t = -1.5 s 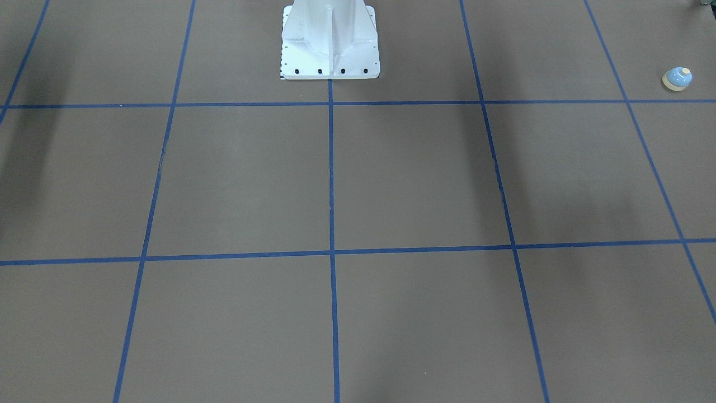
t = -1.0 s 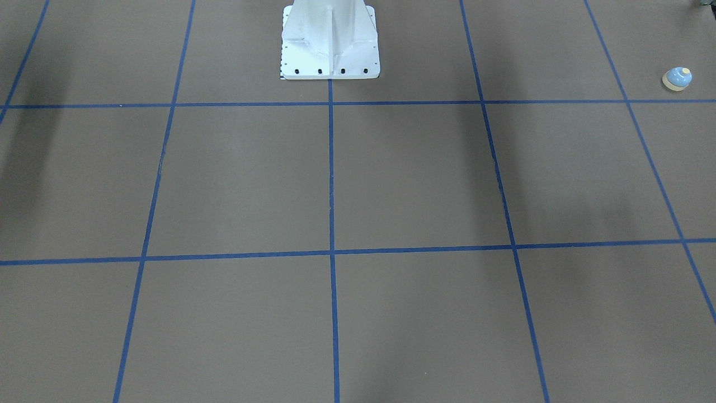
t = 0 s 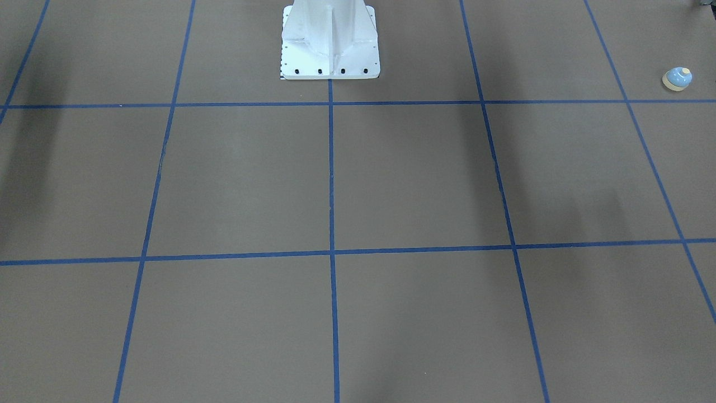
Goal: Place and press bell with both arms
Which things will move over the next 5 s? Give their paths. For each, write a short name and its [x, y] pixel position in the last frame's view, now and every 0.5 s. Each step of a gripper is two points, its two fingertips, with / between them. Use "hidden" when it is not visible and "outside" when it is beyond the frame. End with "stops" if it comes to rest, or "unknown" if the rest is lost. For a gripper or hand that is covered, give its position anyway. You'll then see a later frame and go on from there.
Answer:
robot's left gripper: outside outside/[702, 88] outside/[681, 97] outside/[681, 101] [704, 88]/[672, 83] [705, 78]/[674, 74] [699, 78]/[670, 73] [698, 76]/[669, 73] [697, 75]/[668, 73] [697, 79]/[669, 77] [696, 81]/[668, 80]

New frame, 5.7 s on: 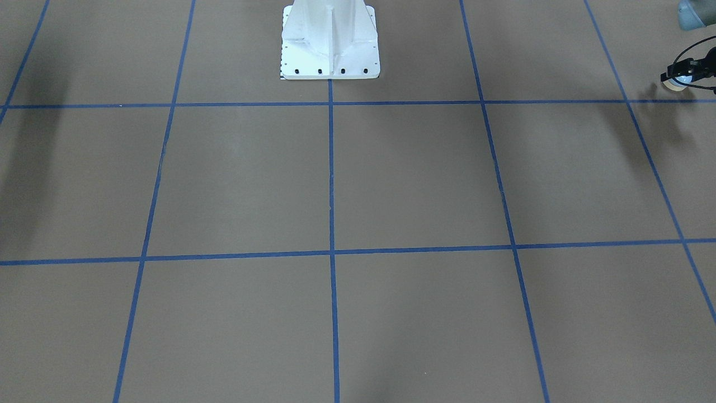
small blue bell: [677, 78] [677, 78] [675, 84] [671, 100] [623, 124] [555, 152] hidden hidden hidden hidden hidden
robot's left gripper: [691, 79]/[664, 78] [688, 78]/[665, 77] [685, 82]/[665, 81] [680, 96]/[659, 95] [664, 128]/[640, 125] [583, 153]/[556, 150] [454, 164]/[426, 162] [369, 175]/[341, 173] [348, 186]/[322, 184] [347, 192]/[320, 189] [347, 194]/[319, 191]

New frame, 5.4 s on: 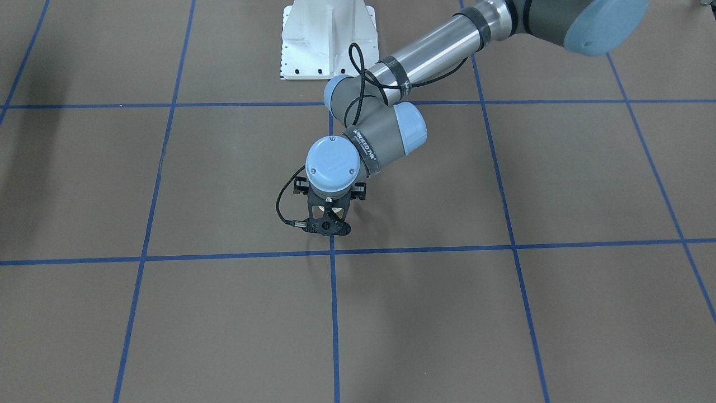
robot's left gripper: [348, 194]/[314, 190] [381, 181]/[342, 178] [473, 151]/[436, 146] [530, 145]/[492, 139] [555, 138]/[516, 131] [566, 132]/[528, 126] stops
robot's right gripper: outside outside [67, 162]/[45, 167] [194, 172]/[190, 173] [282, 163]/[279, 163] [318, 170]/[318, 170] [327, 178]/[327, 178] [330, 184]/[330, 184] [333, 188]/[333, 188] stops

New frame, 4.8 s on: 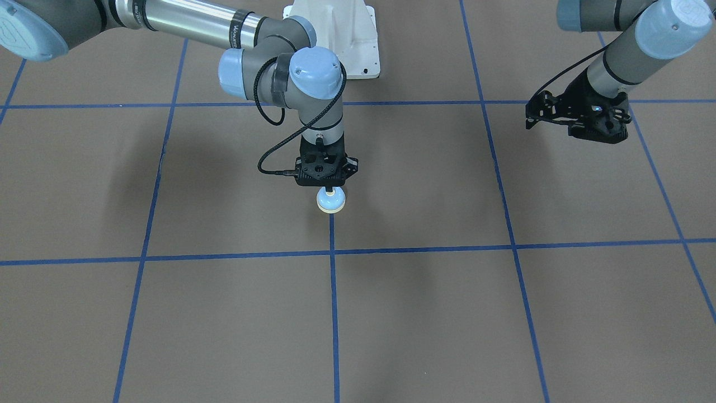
robot's left gripper: [567, 132]/[528, 125] [567, 132]/[528, 125] [566, 132]/[528, 125] [567, 130]/[528, 124] [589, 131]/[550, 123] [674, 127]/[633, 116] outside outside outside outside outside
robot's right gripper: [331, 191]/[330, 191] [331, 191]/[331, 191] [334, 189]/[334, 189] [266, 178]/[266, 178] [130, 166]/[128, 166] outside outside outside outside outside outside

